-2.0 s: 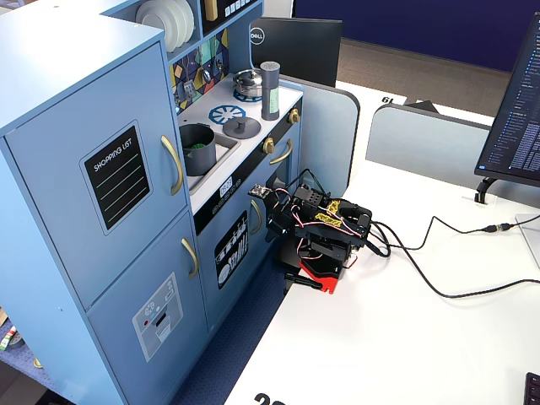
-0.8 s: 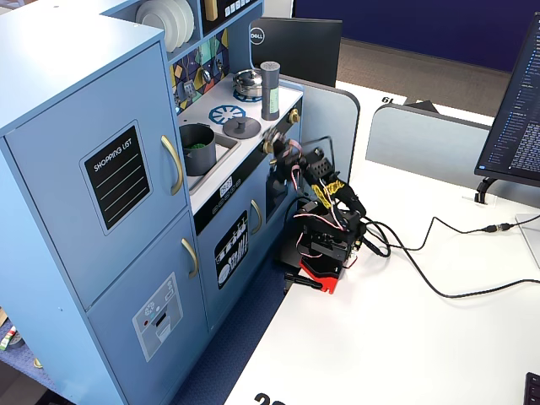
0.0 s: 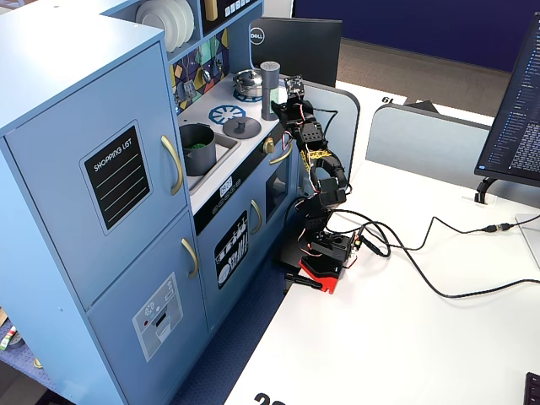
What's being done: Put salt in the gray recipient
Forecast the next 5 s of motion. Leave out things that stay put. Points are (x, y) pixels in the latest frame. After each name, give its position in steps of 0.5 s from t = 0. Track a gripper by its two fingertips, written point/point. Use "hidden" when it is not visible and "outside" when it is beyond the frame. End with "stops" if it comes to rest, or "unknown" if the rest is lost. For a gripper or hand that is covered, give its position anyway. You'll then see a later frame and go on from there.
gray salt shaker: (270, 91) (270, 91) (270, 91) (270, 91) (251, 83) (217, 95) (195, 110) (187, 112) (185, 112) (192, 108) (206, 101)
black robot gripper: (272, 102)/(283, 104) (252, 102)/(279, 98) (245, 95)/(276, 92) (251, 88)/(275, 87) (237, 74)/(258, 80) (207, 82)/(219, 100) (188, 93)/(185, 118) (181, 94)/(176, 121) (177, 95)/(174, 121) (178, 93)/(181, 117) (189, 89)/(197, 109)

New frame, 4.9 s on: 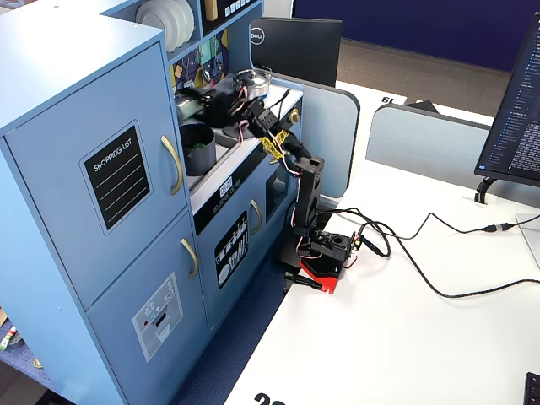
gray salt shaker: (198, 103) (235, 93) (265, 86) (265, 90) (268, 90) stops
black robot gripper: (181, 90)/(187, 112) (220, 86)/(234, 94) (252, 82)/(271, 81) (251, 87)/(272, 85) (254, 87)/(274, 86) (252, 89)/(275, 88) (250, 91)/(276, 90) (250, 102)/(277, 102) (256, 153)/(278, 159) (257, 210)/(274, 214) (264, 239)/(273, 240)

